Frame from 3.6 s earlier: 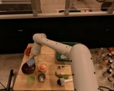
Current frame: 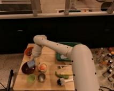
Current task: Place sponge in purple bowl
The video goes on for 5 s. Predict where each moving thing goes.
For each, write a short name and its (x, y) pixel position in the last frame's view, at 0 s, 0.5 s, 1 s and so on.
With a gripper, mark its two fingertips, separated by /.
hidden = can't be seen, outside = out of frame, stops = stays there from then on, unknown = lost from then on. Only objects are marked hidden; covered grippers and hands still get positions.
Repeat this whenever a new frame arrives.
blue sponge: (31, 64) (29, 65) (28, 66) (27, 67) (26, 67) (27, 67) (28, 69) stops
robot's right gripper: (33, 65)/(32, 63) (31, 65)/(31, 65) (29, 67)/(28, 67) (30, 69)/(26, 66) (32, 70)/(23, 64) (32, 70)/(23, 63) (32, 69)/(22, 63) (32, 68)/(23, 62) stops

